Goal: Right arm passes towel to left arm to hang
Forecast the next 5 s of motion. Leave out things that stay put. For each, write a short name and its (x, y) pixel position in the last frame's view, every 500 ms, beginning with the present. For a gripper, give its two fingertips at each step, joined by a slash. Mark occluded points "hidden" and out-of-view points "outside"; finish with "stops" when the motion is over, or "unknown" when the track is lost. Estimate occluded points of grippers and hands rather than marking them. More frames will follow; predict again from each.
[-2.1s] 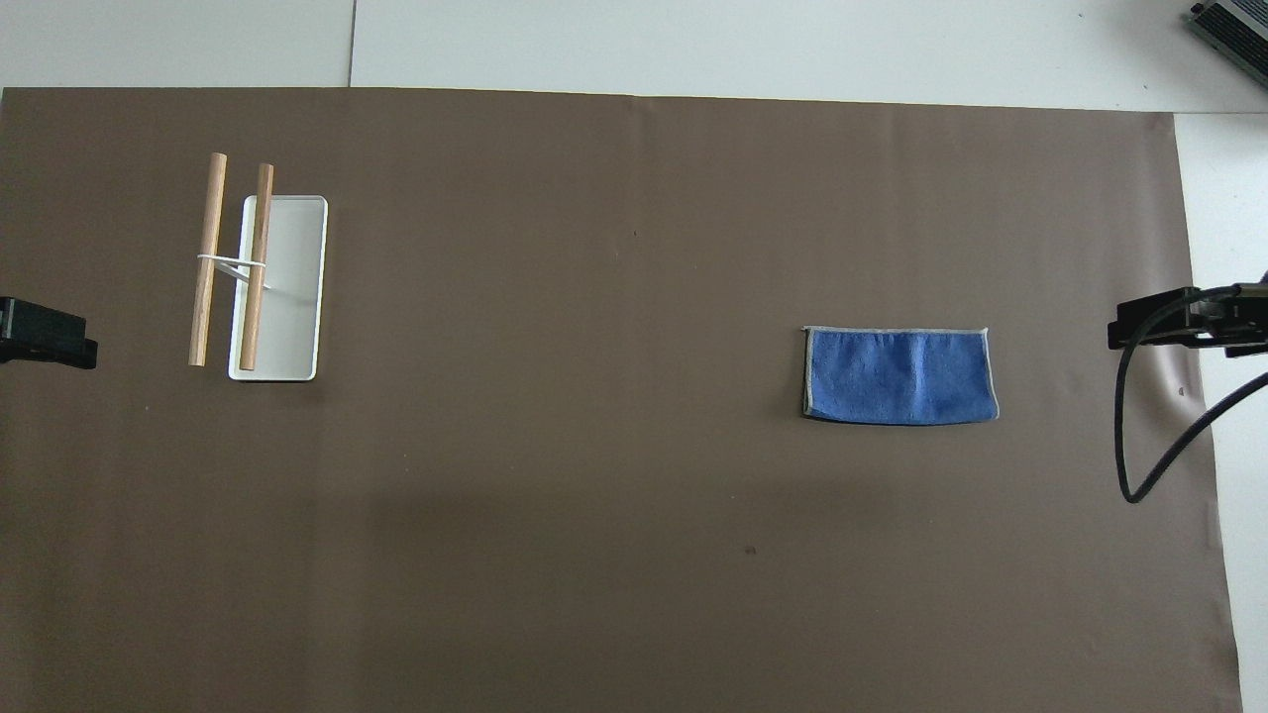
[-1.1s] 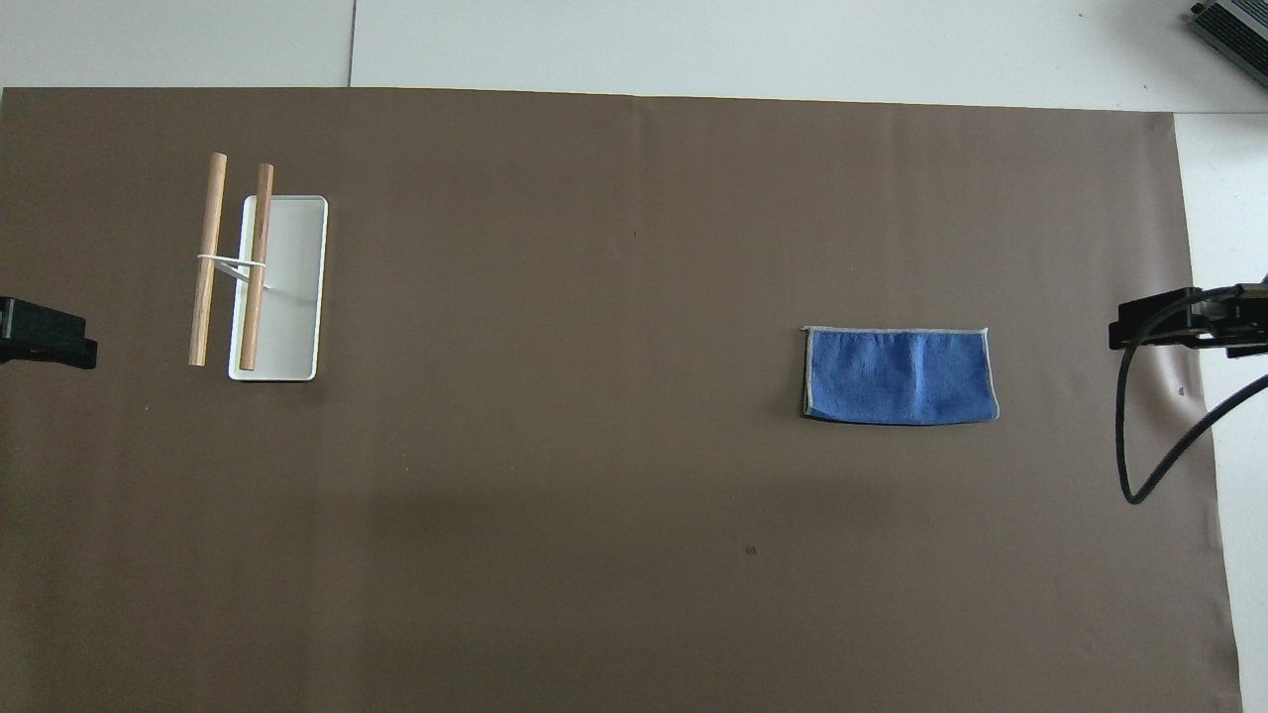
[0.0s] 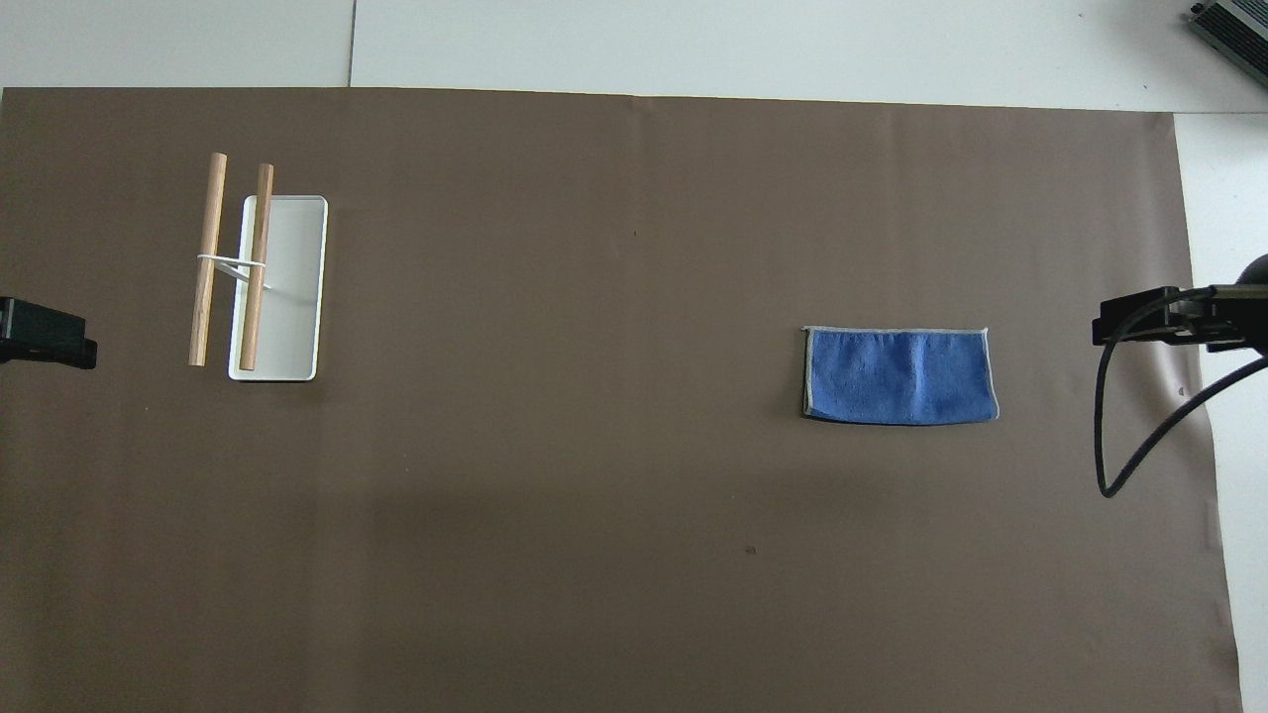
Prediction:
blue towel: (900, 374) (900, 374) (900, 374) (900, 374) (900, 374) (899, 374) (892, 359) (834, 325) (698, 305) (574, 306) (494, 304)
robot's left gripper: (83, 355)/outside (83, 355)/outside (83, 355)/outside (83, 355)/outside (83, 355)/outside (83, 355)/outside (83, 355)/outside (83, 355)/outside (83, 355)/outside (89, 365)/outside (187, 365)/(95, 372)
robot's right gripper: (1208, 339)/(1101, 332) (1100, 327)/(1008, 324) (977, 327)/(902, 330) (948, 353)/(881, 359) (938, 361)/(873, 369) (919, 359)/(887, 363) (901, 354)/(898, 355) (850, 315)/(848, 316) (712, 294)/(709, 293) (586, 298)/(584, 297) (511, 292)/(509, 291)

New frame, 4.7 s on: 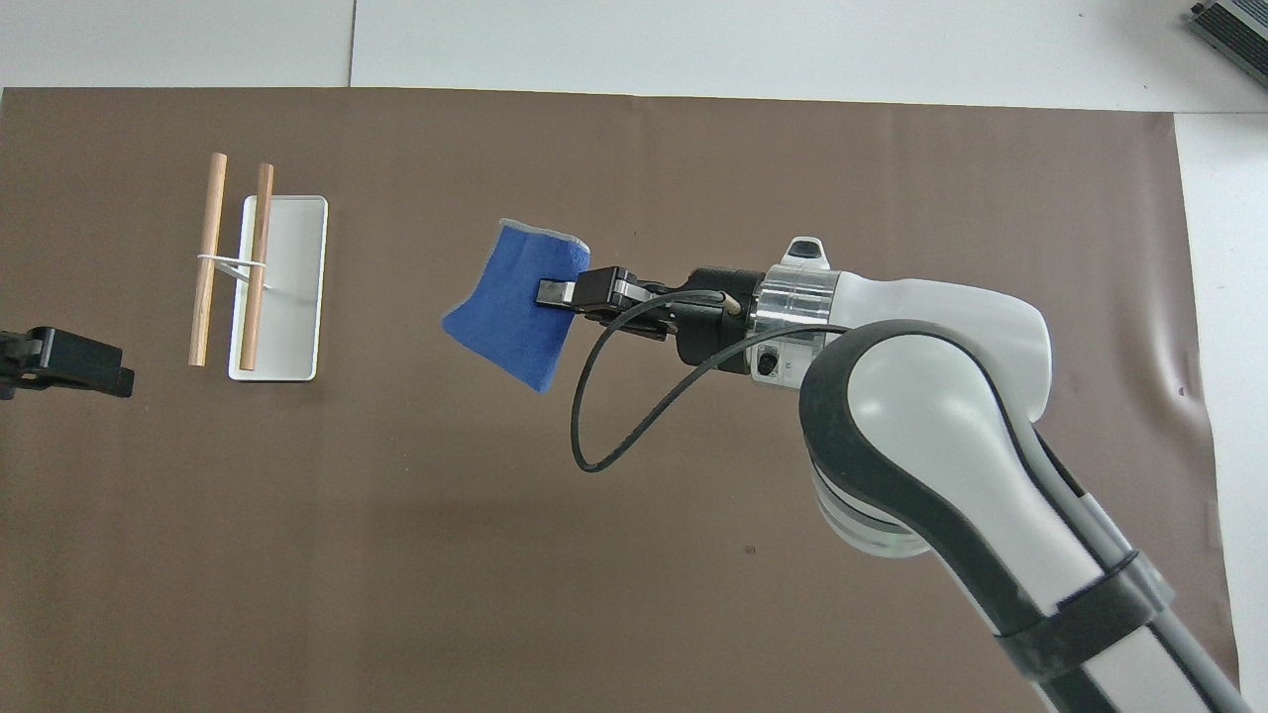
blue towel: (519, 305) (476, 303) (478, 300) (474, 303) (474, 314) (474, 321) (464, 311) (378, 297) (345, 297) (307, 267) (283, 246)
robot's left gripper: (119, 383)/(6, 387) (240, 363)/(164, 383) (308, 320)/(266, 387) (434, 267)/(424, 350) (474, 260)/(467, 342) (465, 278)/(464, 298) (439, 275)/(439, 277) (377, 253)/(378, 255) (327, 249)/(327, 251) (286, 210)/(286, 212) (236, 192)/(237, 194)
robot's right gripper: (543, 294)/(541, 293) (496, 297)/(494, 295) (501, 291)/(500, 289) (491, 299)/(489, 298) (488, 301)/(486, 300) (485, 305)/(482, 304) (496, 298)/(489, 293) (586, 283)/(528, 274) (734, 242)/(666, 252) (810, 261)/(732, 264) (994, 263)/(900, 251)

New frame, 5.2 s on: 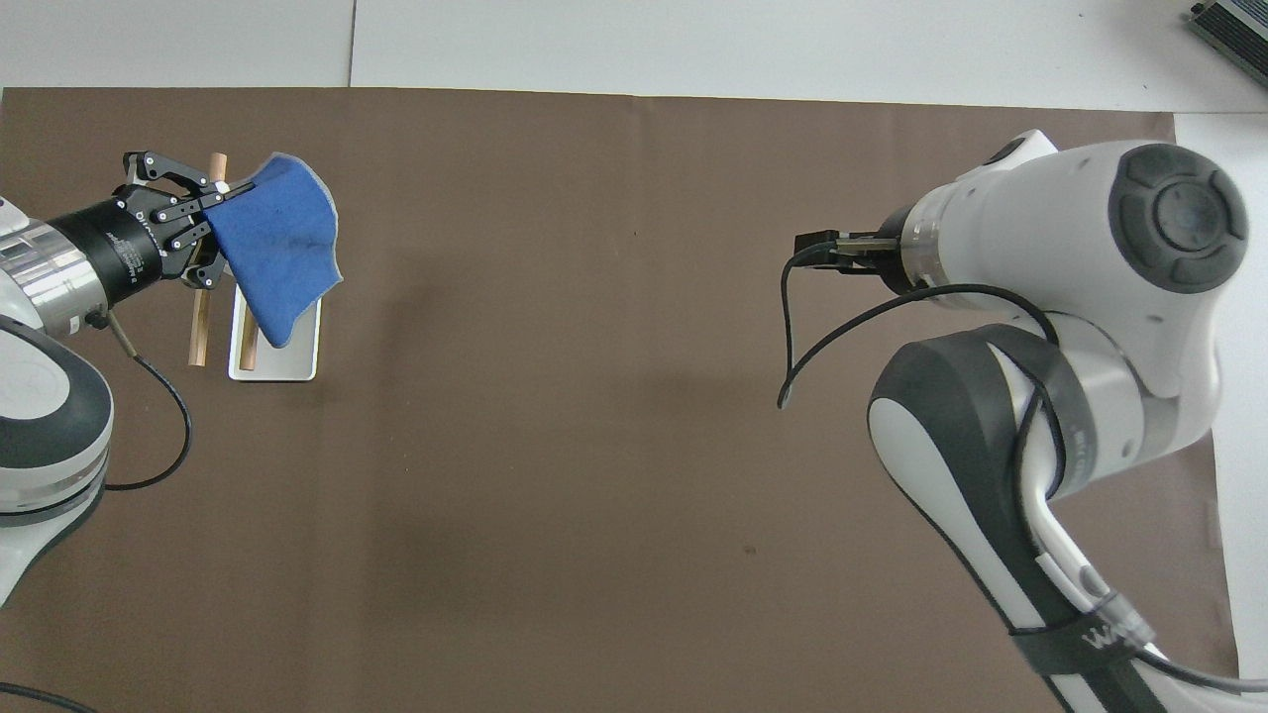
blue towel: (277, 244) (261, 229) (251, 201) (235, 196) (226, 209) (230, 228) (230, 236) (231, 238) (241, 239) (241, 238) (257, 239)
robot's left gripper: (228, 192)/(229, 194) (209, 170)/(211, 172) (200, 142)/(201, 144) (178, 144)/(180, 146) (160, 169)/(161, 171) (159, 201)/(160, 202) (146, 214)/(148, 216) (114, 193)/(159, 237) (93, 185)/(160, 251) (64, 178)/(123, 252) (52, 163)/(90, 247)
robot's right gripper: (1070, 286)/(969, 272) (1193, 339)/(1081, 317) (1194, 344)/(1082, 324) (1264, 347)/(1151, 332) (1248, 348)/(1135, 335) (1241, 348)/(1128, 337) (1243, 350)/(1130, 338) (1240, 350)/(1127, 339) (1235, 355)/(1123, 344) stops

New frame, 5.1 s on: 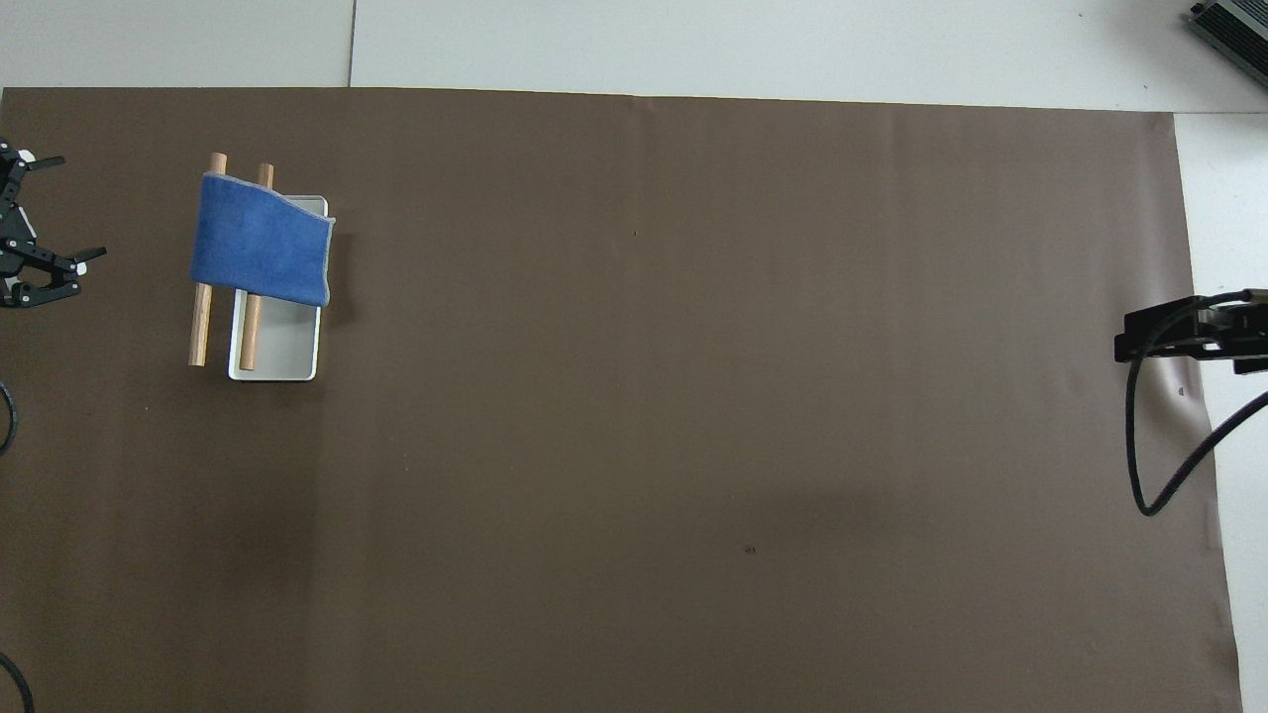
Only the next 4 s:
robot's left gripper: (53, 160)/(81, 246) (134, 149)/(116, 233) (277, 186)/(232, 262) (263, 259)/(176, 291) (197, 287)/(93, 288) (170, 289)/(58, 289) (169, 319)/(58, 319) (169, 335)/(59, 336) (163, 334)/(53, 336)

